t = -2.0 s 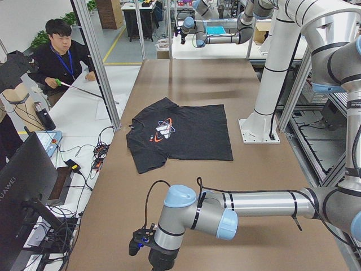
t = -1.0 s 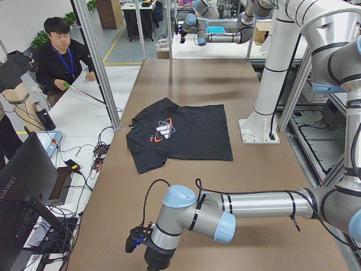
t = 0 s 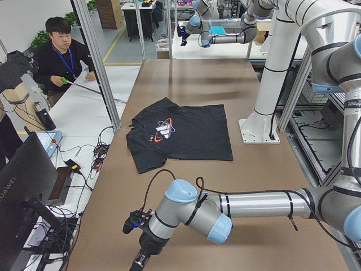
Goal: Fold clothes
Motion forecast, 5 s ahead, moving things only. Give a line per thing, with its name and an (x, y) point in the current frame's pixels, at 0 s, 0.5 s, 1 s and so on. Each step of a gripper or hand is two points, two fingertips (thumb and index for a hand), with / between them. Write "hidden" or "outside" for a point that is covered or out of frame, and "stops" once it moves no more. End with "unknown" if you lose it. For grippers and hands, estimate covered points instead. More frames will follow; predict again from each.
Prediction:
green-handled reacher stick: (93, 91) (92, 90) (92, 89) (91, 91) (90, 98) (92, 103) stops
left gripper: outside outside outside (132, 179)/(129, 175) (136, 176)/(134, 173) (138, 176)/(136, 173) (136, 178)/(134, 175) (135, 176)/(131, 172) (133, 175)/(129, 171) (135, 175)/(130, 171) (133, 172)/(129, 168)
right gripper: (181, 46)/(184, 46) (176, 61)/(179, 60) (171, 75)/(175, 74) (168, 86)/(172, 85) (169, 90)/(173, 88) stops
hand on the left: (63, 79)/(63, 84) (61, 78)/(61, 83) (59, 78)/(60, 82) (61, 78)/(62, 83) (71, 79)/(72, 85) (77, 81)/(79, 87) (78, 81)/(80, 87) (75, 80)/(77, 86) (69, 80)/(69, 86) (33, 86)/(31, 92) (33, 87)/(31, 93)
hand on the right: (86, 76)/(89, 80) (86, 76)/(89, 80) (86, 76)/(89, 80) (86, 76)/(89, 80) (86, 76)/(89, 80) (86, 76)/(89, 80) (86, 76)/(89, 80) (86, 76)/(89, 80) (86, 76)/(88, 79) (79, 72)/(81, 76) (77, 74)/(79, 77)

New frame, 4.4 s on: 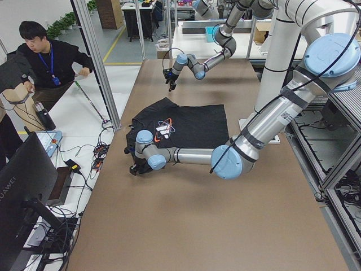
left gripper: (135, 175)/(130, 171) (133, 172)/(129, 168) (131, 169)/(127, 165) (131, 172)/(127, 168) (134, 174)/(129, 170) (135, 175)/(130, 170) (136, 174)/(131, 169) (135, 172)/(132, 170) (132, 166)/(130, 164) (144, 149)/(142, 147) (156, 133)/(155, 132)
hand on the left: (33, 86)/(32, 92) (33, 87)/(31, 93) (32, 88)/(30, 93) (36, 90)/(33, 96) (43, 90)/(37, 97) (49, 89)/(43, 96) (56, 87)/(53, 92) (64, 50)/(63, 49) (64, 43)/(63, 41) (68, 42)/(69, 40) (72, 44)/(75, 43)
hand on the right: (80, 72)/(82, 76) (77, 74)/(79, 77) (74, 75)/(76, 78) (74, 76)/(74, 79) (70, 77)/(70, 81) (66, 80)/(66, 84) (68, 80)/(67, 84) (69, 80)/(68, 84) (69, 80)/(68, 84) (70, 79)/(69, 84) (71, 77)/(71, 82)

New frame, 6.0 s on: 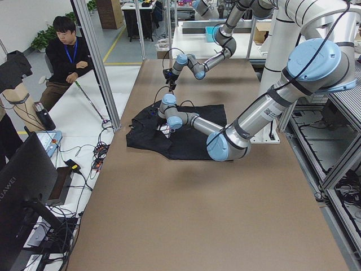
left gripper: (159, 130)/(157, 129) (161, 130)/(157, 129) (162, 131)/(158, 129) (162, 132)/(158, 129) (163, 132)/(158, 130) (164, 133)/(159, 130) (164, 133)/(159, 130) (163, 133)/(159, 130) (161, 133)/(157, 130) (159, 135)/(155, 132) (155, 138)/(152, 135)
right gripper: (169, 91)/(173, 90) (169, 92)/(173, 90) (167, 94)/(171, 92) (164, 96)/(168, 95) (165, 97)/(168, 97) (166, 98)/(169, 98) (166, 98)/(168, 98) (166, 98)/(168, 98) (165, 97)/(166, 97) (162, 99)/(164, 100) (159, 103)/(161, 104)
hand on the left: (75, 77)/(72, 82) (76, 74)/(78, 78) (76, 72)/(79, 76) (76, 70)/(81, 74) (71, 59)/(71, 60) (66, 47)/(60, 44) (67, 43)/(62, 39) (69, 40)/(65, 35) (69, 40)/(66, 35) (70, 41)/(69, 39) (70, 43)/(75, 45)
hand on the right: (79, 63)/(76, 67) (71, 76)/(68, 80) (71, 73)/(67, 77) (71, 71)/(66, 75) (71, 60)/(66, 61) (71, 48)/(66, 46) (73, 43)/(67, 40) (74, 39)/(69, 35) (74, 40)/(70, 36) (72, 42)/(67, 40) (70, 44)/(63, 45)

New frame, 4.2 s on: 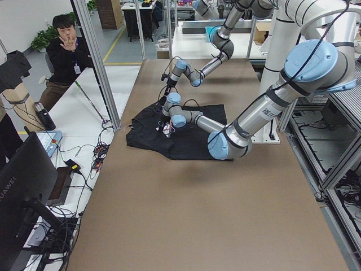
left gripper: (161, 133)/(157, 130) (157, 136)/(154, 133) (154, 139)/(151, 136) (154, 139)/(151, 136) (156, 135)/(153, 132) (168, 137)/(164, 134) (195, 144)/(190, 143) (222, 150)/(216, 151) (238, 163)/(233, 161) stops
right gripper: (164, 97)/(166, 97) (161, 101)/(163, 101) (159, 105)/(161, 106) (164, 111)/(165, 112) (162, 109)/(165, 110) (171, 105)/(174, 105) (187, 104)/(190, 104) (203, 102)/(206, 102) (209, 99)/(212, 100) stops
hand on the left: (69, 40)/(66, 35) (70, 42)/(71, 41) (70, 44)/(76, 46) (70, 44)/(75, 47) (71, 43)/(75, 46) (72, 40)/(76, 42) (72, 40)/(76, 41) (73, 41)/(76, 39) (72, 41)/(75, 39) stops
hand on the right: (74, 41)/(70, 37) (71, 43)/(66, 42) (69, 45)/(61, 46) (69, 46)/(61, 49) (70, 45)/(63, 48) (72, 42)/(65, 44) (73, 42)/(68, 41) (75, 41)/(71, 39) (75, 41)/(71, 39) stops

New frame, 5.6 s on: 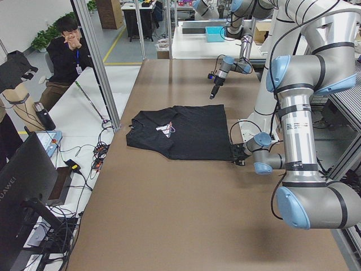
left gripper: (237, 165)/(232, 162) (236, 163)/(233, 161) (235, 162)/(233, 160) (235, 161)/(233, 160) (235, 161)/(233, 160) (235, 161)/(233, 160) (234, 160)/(232, 159) (230, 156)/(228, 154) (219, 141)/(217, 140) (208, 127)/(206, 126) (208, 119)/(206, 118)
right gripper: (210, 99)/(212, 99) (210, 99)/(212, 99) (210, 99)/(212, 99) (214, 103)/(217, 103) (219, 105)/(221, 105) (221, 105)/(224, 105) (222, 105)/(224, 105) (221, 103)/(223, 103) (215, 97)/(216, 98) (208, 92)/(210, 92) (212, 88)/(214, 88)

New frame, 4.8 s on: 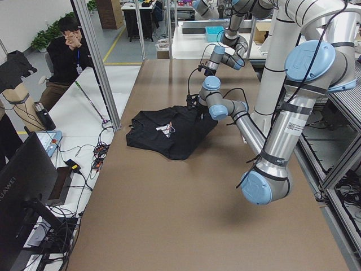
black T-shirt: (174, 129) (188, 130) (202, 130) (200, 130) (197, 130) (194, 130) (191, 132) stops
left gripper: (201, 119)/(200, 118) (217, 118)/(215, 117) (232, 117)/(230, 116) (217, 126)/(215, 125) (198, 131)/(197, 130) (182, 133)/(180, 132) (170, 141)/(168, 140) (168, 147)/(165, 145) (174, 153)/(171, 151) (185, 160)/(182, 158) (196, 166)/(193, 165)
right gripper: (205, 89)/(206, 89) (223, 87)/(225, 87) (241, 85)/(243, 85) (227, 87)/(229, 87) (212, 88)/(214, 89) (200, 90)/(201, 90) (192, 95)/(194, 95) (188, 97)/(190, 98) (188, 99)/(190, 99) (190, 99)/(192, 99) (191, 100)/(194, 100)

